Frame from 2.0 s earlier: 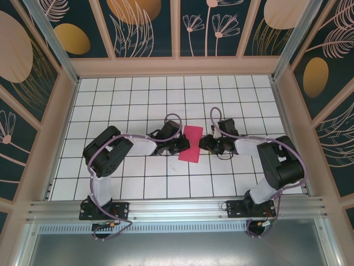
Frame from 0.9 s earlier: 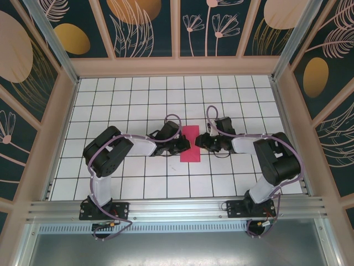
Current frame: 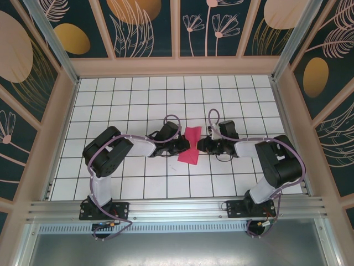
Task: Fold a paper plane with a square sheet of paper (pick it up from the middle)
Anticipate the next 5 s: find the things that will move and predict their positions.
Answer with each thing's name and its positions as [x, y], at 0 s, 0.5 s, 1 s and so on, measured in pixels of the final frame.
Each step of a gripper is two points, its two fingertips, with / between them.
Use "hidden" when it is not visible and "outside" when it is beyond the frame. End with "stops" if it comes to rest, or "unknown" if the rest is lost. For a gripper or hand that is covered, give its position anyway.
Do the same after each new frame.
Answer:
red paper sheet: [190, 145] [189, 144] [194, 136] [194, 134] [187, 140] [182, 140] [178, 143] [175, 145] [173, 146] stops
robot's left gripper: [189, 147]/[190, 147] [189, 147]/[189, 146] [185, 139]/[188, 137] [160, 129]/[164, 126] [142, 132]/[145, 128] [145, 135]/[150, 130] [157, 140]/[162, 135] [156, 140]/[161, 136] [163, 145]/[164, 143] stops
robot's right gripper: [196, 147]/[198, 148] [197, 146]/[198, 146] [202, 139]/[203, 140] [208, 130]/[210, 130] [167, 146]/[172, 143] [176, 134]/[181, 133] [185, 143]/[186, 144] [169, 147]/[170, 147] [170, 149]/[171, 149] [167, 150]/[168, 150] [169, 154]/[170, 154]

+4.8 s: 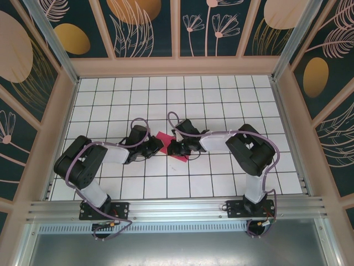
red paper sheet: [172, 146] [171, 146] [181, 143] [184, 142] [185, 141] [185, 141] [185, 140] [183, 139] stops
robot's left gripper: [162, 147]/[163, 145] [162, 147]/[163, 145] [169, 140]/[171, 139] [179, 129]/[184, 129] [183, 145]/[194, 151] [181, 147]/[193, 157] [180, 149]/[188, 156] [183, 151]/[185, 152] [174, 140]/[179, 141] stops
robot's right gripper: [168, 154]/[169, 154] [172, 157]/[174, 157] [183, 142]/[188, 143] [202, 142]/[208, 145] [205, 139]/[210, 143] [206, 141]/[211, 145] [206, 141]/[211, 145] [202, 143]/[208, 146] [194, 142]/[199, 144] [190, 142]/[194, 145] [190, 142]/[195, 145]

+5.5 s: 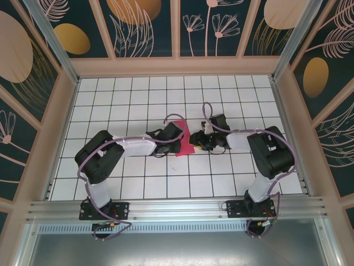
robot's left gripper: [173, 145]/[177, 146] [174, 146]/[177, 146] [175, 146]/[178, 146] [175, 146]/[179, 147] [172, 144]/[180, 146] [180, 149]/[193, 157] [183, 147]/[190, 152] [185, 148]/[186, 148] [188, 149]/[188, 149] [190, 152]/[191, 152] [186, 153]/[186, 153]
robot's right gripper: [189, 142]/[193, 145] [189, 137]/[194, 139] [187, 133]/[193, 135] [189, 140]/[193, 142] [191, 140]/[191, 140] [190, 140]/[191, 140] [190, 140]/[191, 140] [190, 138]/[191, 139] [196, 128]/[200, 131] [201, 134]/[204, 136] [195, 136]/[197, 138]

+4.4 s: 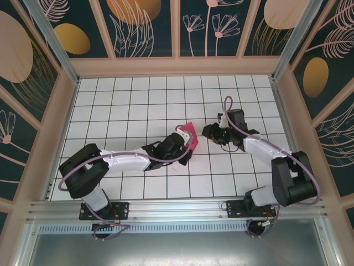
robot's left gripper: [190, 151]/[191, 152] [186, 153]/[186, 153] [187, 154]/[187, 154] [183, 153]/[184, 153] stops
robot's right gripper: [202, 133]/[205, 135] [196, 138]/[198, 139] [188, 130]/[190, 130] [187, 135]/[189, 135] [187, 135]/[188, 135] [186, 136]/[188, 136] [186, 136]/[188, 136] [186, 136]/[188, 136] [186, 136]/[188, 136] [184, 134]/[187, 135] [190, 132]/[191, 133]

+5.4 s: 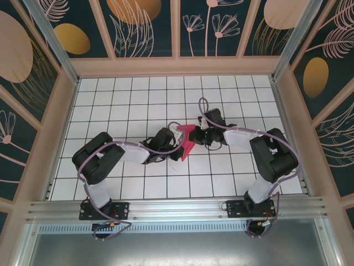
robot's right gripper: [189, 139]/[190, 139] [190, 143]/[191, 143] [194, 136]/[195, 136] [195, 141]/[196, 142] [195, 137]/[196, 138] [196, 138]/[197, 139] [192, 141]/[193, 142] [192, 145]/[193, 145] [189, 146]/[190, 146] [189, 149]/[190, 149] [188, 153]/[189, 153]

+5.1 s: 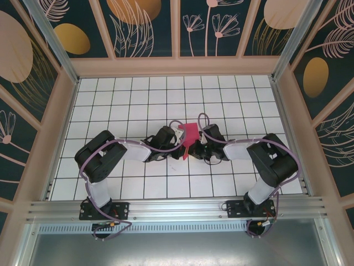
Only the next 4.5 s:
robot's left gripper: [184, 150]/[185, 151] [184, 150]/[185, 151] [185, 150]/[185, 151] [185, 150]/[185, 150] [185, 150]/[185, 151] [185, 150]/[185, 151] [185, 150]/[185, 151] [184, 150]/[185, 150] [184, 150]/[185, 150] [176, 148]/[182, 149]
robot's right gripper: [188, 153]/[189, 153] [186, 152]/[187, 152] [186, 154]/[187, 155] [185, 156]/[186, 156] [185, 157]/[186, 158] [185, 157]/[186, 158] [184, 159]/[184, 160] [187, 153]/[188, 153] [192, 138]/[193, 139] [192, 140]/[193, 140]

